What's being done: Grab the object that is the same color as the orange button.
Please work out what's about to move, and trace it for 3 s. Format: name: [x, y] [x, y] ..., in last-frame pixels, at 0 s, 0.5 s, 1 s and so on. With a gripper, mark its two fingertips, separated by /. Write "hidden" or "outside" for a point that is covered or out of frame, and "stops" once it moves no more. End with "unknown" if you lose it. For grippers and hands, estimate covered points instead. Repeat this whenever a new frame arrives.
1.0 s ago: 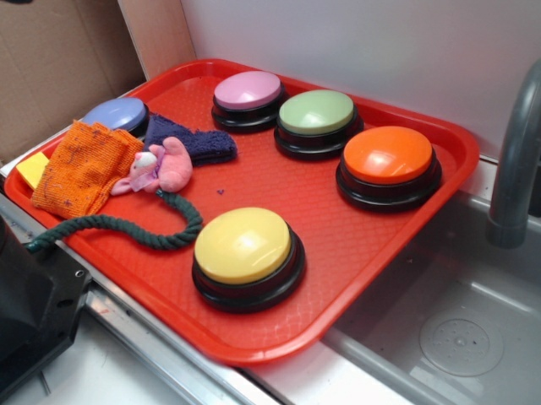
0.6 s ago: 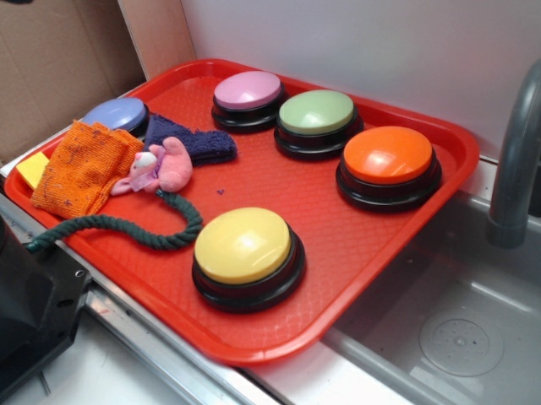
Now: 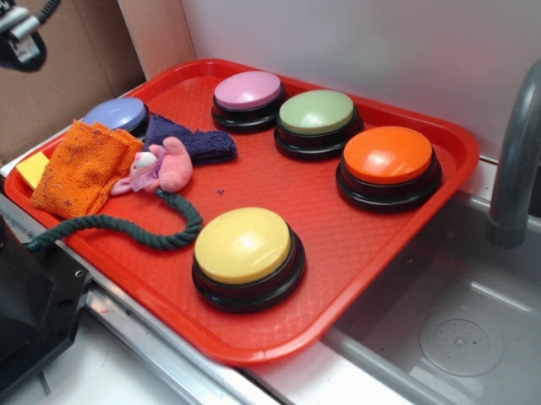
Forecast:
orange cloth: [85, 169] [85, 169] [85, 169] [87, 171] [90, 172] [105, 137] [121, 101]
robot's right gripper: [1, 54]/[39, 64] outside/[44, 125] [37, 150]/[79, 166] [71, 163]/[107, 179] [85, 170]/[106, 180] [84, 163]/[97, 168] [112, 112]/[125, 115]

